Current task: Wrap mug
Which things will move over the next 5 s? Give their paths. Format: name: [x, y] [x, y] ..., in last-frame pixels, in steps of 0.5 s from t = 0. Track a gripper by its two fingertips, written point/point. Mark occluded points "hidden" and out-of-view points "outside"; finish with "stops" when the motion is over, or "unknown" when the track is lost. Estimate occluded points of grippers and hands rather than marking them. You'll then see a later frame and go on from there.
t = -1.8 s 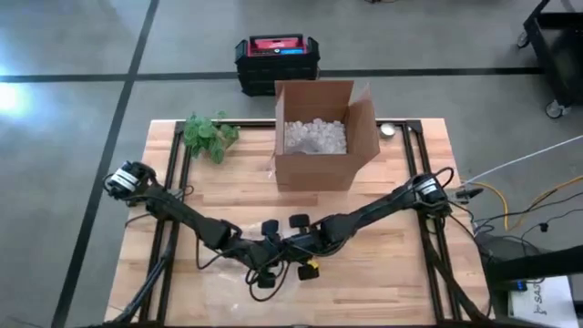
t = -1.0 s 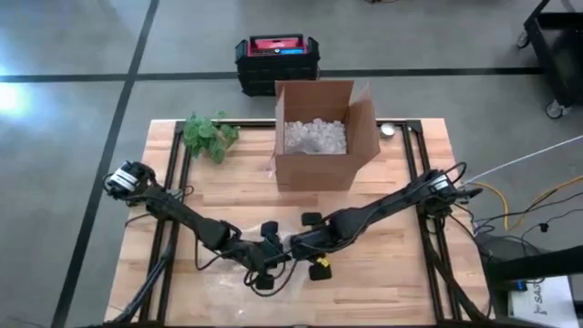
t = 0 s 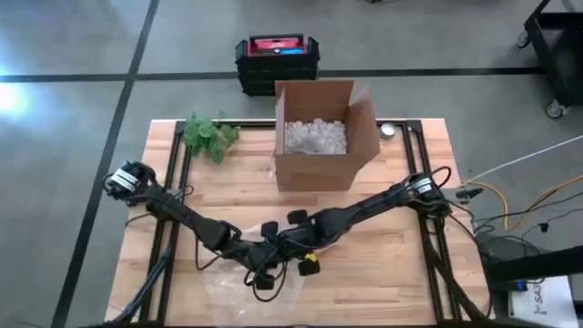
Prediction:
white mug: hidden [292, 245] [298, 246] [299, 246] [299, 246] [297, 247] [294, 249] [290, 251] [287, 252] [285, 252] [281, 252]
clear bubble wrap sheet: [256, 272] [259, 270] [260, 271] [261, 271] [260, 271] [260, 270] [265, 268] [273, 265] [277, 263] [277, 263] [273, 260]
left gripper: [291, 251]/[291, 256] [285, 251]/[284, 254] [237, 248]/[236, 253] [213, 254]/[211, 258] [209, 262]/[207, 265] [217, 271]/[216, 274] [237, 264]/[237, 268] [262, 246]/[262, 250] [279, 243]/[279, 247] [285, 245]/[284, 249] [281, 241]/[279, 251]
right gripper: [275, 244]/[277, 254] [296, 243]/[298, 253] [312, 249]/[312, 259] [315, 252]/[314, 261] [315, 251]/[314, 261] [310, 252]/[309, 261] [304, 254]/[303, 262] [298, 256]/[297, 264] [298, 255]/[297, 264] [290, 254]/[289, 262] [280, 252]/[280, 258]

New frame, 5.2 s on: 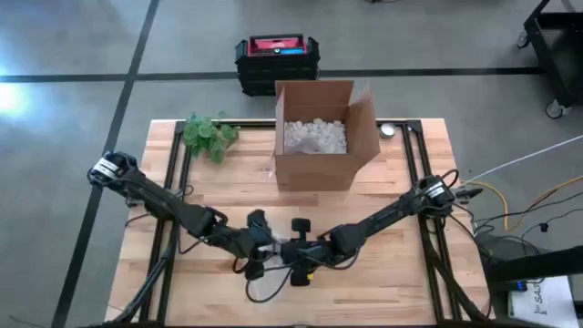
clear bubble wrap sheet: [271, 259] [272, 258] [273, 257] [277, 255] [276, 253] [275, 250] [277, 250] [279, 248] [280, 247] [279, 245] [276, 242]
left gripper: [278, 240]/[276, 253] [272, 250]/[271, 259] [270, 256]/[270, 261] [278, 251]/[278, 254] [275, 251]/[275, 255] [271, 252]/[271, 256] [268, 269]/[267, 273] [279, 255]/[279, 260] [283, 249]/[283, 254] [280, 247]/[280, 251] [275, 244]/[275, 249]

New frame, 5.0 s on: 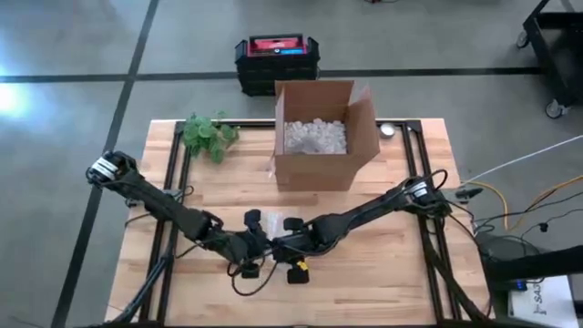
left gripper: [275, 244]/[275, 249] [278, 247]/[278, 251] [271, 267]/[271, 271] [259, 232]/[259, 236] [271, 242]/[271, 247] [274, 258]/[273, 262] [279, 255]/[279, 259] [282, 249]/[281, 253] [283, 251]/[282, 256] [283, 256]/[282, 260] [283, 259]/[282, 262]
right gripper: [271, 250]/[272, 256] [273, 252]/[275, 259] [276, 251]/[279, 257] [276, 251]/[279, 257] [276, 251]/[279, 257] [276, 250]/[279, 256] [274, 250]/[277, 257] [279, 252]/[282, 259] [281, 250]/[284, 259] [278, 247]/[282, 255] [279, 241]/[282, 250]

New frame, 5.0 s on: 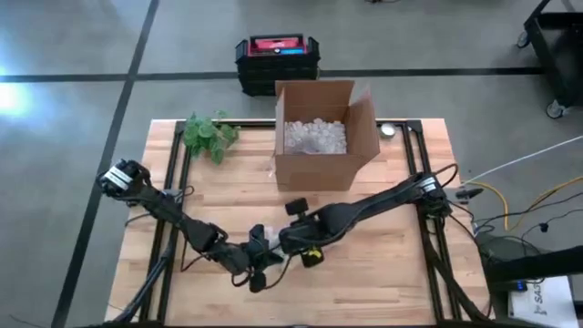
left gripper: [283, 259]/[282, 262] [278, 255]/[277, 259] [272, 251]/[271, 256] [273, 249]/[272, 253] [274, 246]/[273, 250] [275, 245]/[274, 248] [276, 246]/[276, 250] [278, 247]/[278, 251] [274, 248]/[274, 253] [274, 248]/[274, 253] [279, 248]/[279, 253]
right gripper: [279, 241]/[282, 250] [275, 247]/[277, 254] [271, 253]/[272, 259] stops

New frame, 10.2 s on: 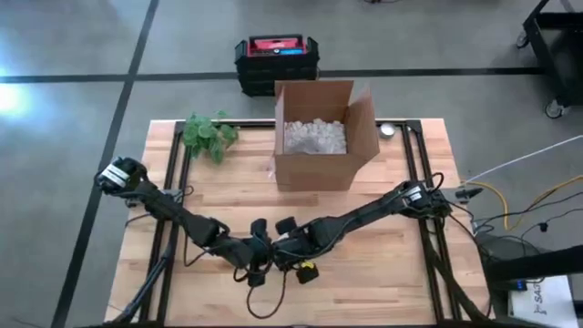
left gripper: [279, 251]/[279, 256] [279, 251]/[279, 256] [279, 251]/[279, 256] [252, 243]/[251, 248] [265, 251]/[264, 256] [272, 254]/[271, 259] stops

